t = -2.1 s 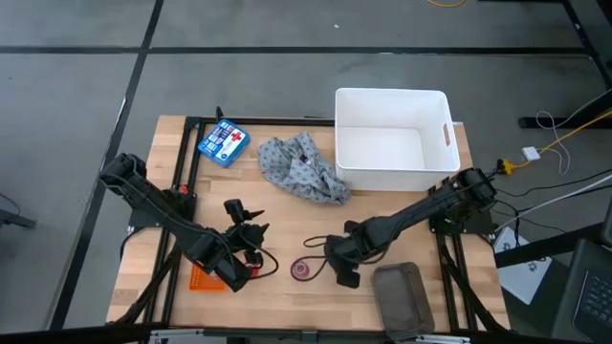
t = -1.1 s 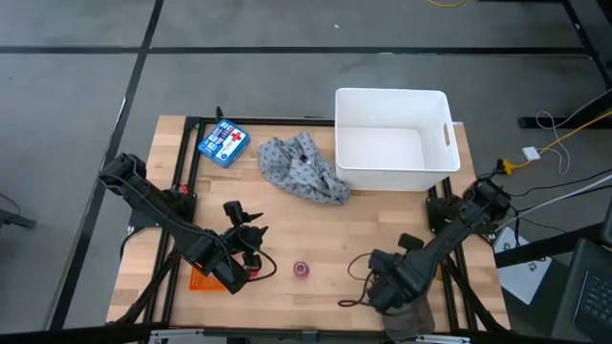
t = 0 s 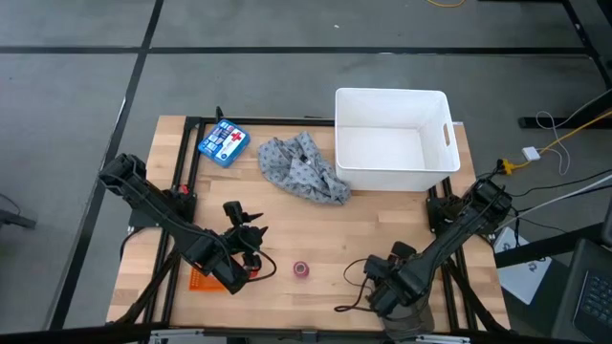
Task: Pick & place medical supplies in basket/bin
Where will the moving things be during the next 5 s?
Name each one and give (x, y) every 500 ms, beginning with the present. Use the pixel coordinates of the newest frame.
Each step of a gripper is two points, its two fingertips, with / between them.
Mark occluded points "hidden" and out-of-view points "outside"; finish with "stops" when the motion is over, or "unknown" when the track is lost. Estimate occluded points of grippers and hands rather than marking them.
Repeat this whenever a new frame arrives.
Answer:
pink bandage roll: (300, 269) (300, 269) (300, 269) (300, 269) (300, 269) (300, 269) (300, 269) (301, 269) (304, 262) (309, 253) hidden
robot's left gripper: (263, 215)/(268, 227) (263, 215)/(267, 227) (257, 246)/(258, 256) (249, 272)/(250, 282) (255, 262)/(256, 271) (254, 249)/(255, 259) (248, 248)/(249, 258) stops
robot's right gripper: (384, 280)/(389, 269) (358, 274)/(362, 262) (334, 262)/(338, 251) (331, 254)/(334, 243) (324, 258)/(326, 247) (307, 260)/(309, 250) (302, 266)/(304, 257) (302, 261)/(304, 253) (303, 255)/(303, 255) (342, 241)/(342, 240) (394, 267)/(394, 266)

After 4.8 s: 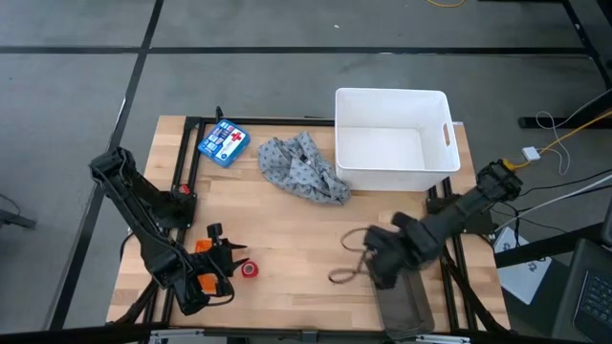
robot's right gripper: (383, 252)/(383, 251) (401, 276)/(401, 276) (413, 272)/(413, 272) (408, 272)/(410, 268) (391, 275)/(396, 263) (370, 294)/(371, 276) (373, 333)/(371, 314) (390, 338)/(379, 321) (422, 299)/(412, 284) (422, 300)/(412, 284) (426, 304)/(415, 289)

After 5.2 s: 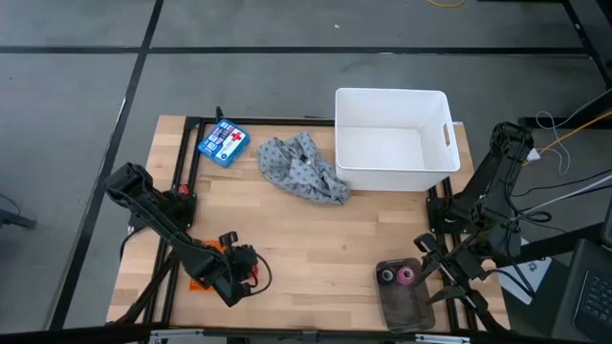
red bandage roll: (250, 269) (251, 270) (282, 269) (323, 268) (328, 268) (332, 268) (337, 269) (335, 263) stops
robot's left gripper: (250, 259)/(252, 267) (251, 258)/(252, 265) (281, 261)/(281, 262) (325, 262)/(325, 263) (340, 269)/(339, 269) (339, 282)/(339, 283) (340, 259)/(340, 260) (338, 250)/(338, 251) (333, 234)/(333, 235) (330, 254)/(330, 255) (337, 251)/(337, 252)
robot's right gripper: (426, 304)/(415, 289) (426, 304)/(415, 289) (426, 304)/(414, 289) (426, 304)/(414, 289) (410, 288)/(401, 272) (368, 287)/(364, 271) (351, 259)/(350, 244) (347, 259)/(346, 243) (347, 262)/(345, 247) (347, 260)/(345, 245) (342, 261)/(340, 246)

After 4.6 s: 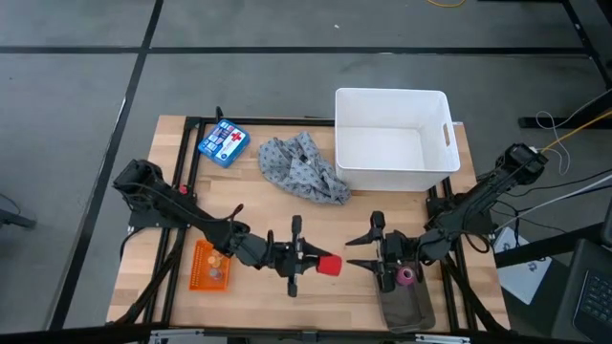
red bandage roll: (329, 265) (332, 264) (332, 263) (331, 266) (332, 268) (334, 265) (335, 265) (338, 270) (344, 280) (350, 290) (385, 313)
robot's left gripper: (331, 255)/(331, 256) (338, 251)/(337, 252) (335, 252)/(335, 253) (335, 255)/(335, 256) (335, 254)/(335, 255) (338, 256)/(338, 257) (337, 258)/(337, 259) (334, 260)/(331, 271) (293, 236)/(295, 250) stops
robot's right gripper: (347, 260)/(345, 245) (342, 262)/(340, 247) (343, 267)/(341, 252) (343, 267)/(340, 252) (343, 266)/(340, 251) (342, 264)/(339, 249) (341, 261)/(340, 255) (341, 259)/(341, 258) (341, 260)/(341, 258) (354, 282)/(354, 281) (391, 304)/(392, 303)

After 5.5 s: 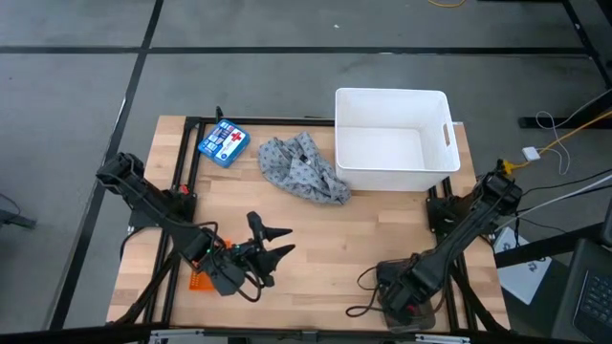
robot's left gripper: (293, 230)/(295, 243) (294, 232)/(296, 244) (294, 232)/(296, 244) (294, 260)/(292, 273) (286, 235)/(287, 248) (292, 212)/(293, 226) (301, 195)/(297, 211) (302, 179)/(297, 195) (302, 171)/(298, 191) (302, 168)/(296, 188) (295, 174)/(288, 193)
robot's right gripper: (408, 296)/(409, 295) (413, 292)/(413, 291) (415, 303)/(419, 293) (365, 307)/(366, 292) (352, 250)/(360, 237) (343, 240)/(350, 228) (342, 244)/(351, 228) (341, 249)/(351, 228) (340, 251)/(351, 227) stops

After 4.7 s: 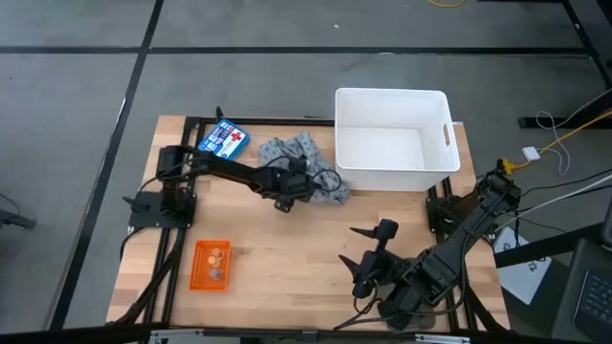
grey patterned cloth: (302, 169) (303, 169) (303, 169) (303, 168) (299, 167) (299, 163) (312, 146) (332, 133) (365, 127) (404, 119) (392, 118)
robot's left gripper: (302, 167)/(295, 187) (295, 176)/(289, 195) (294, 180)/(289, 198) (286, 183)/(286, 185) (287, 180)/(287, 181) (281, 162)/(282, 163) (295, 134)/(296, 135) (292, 117)/(293, 118) (333, 101)/(334, 102) (386, 88)/(387, 90) (377, 88)/(380, 94)

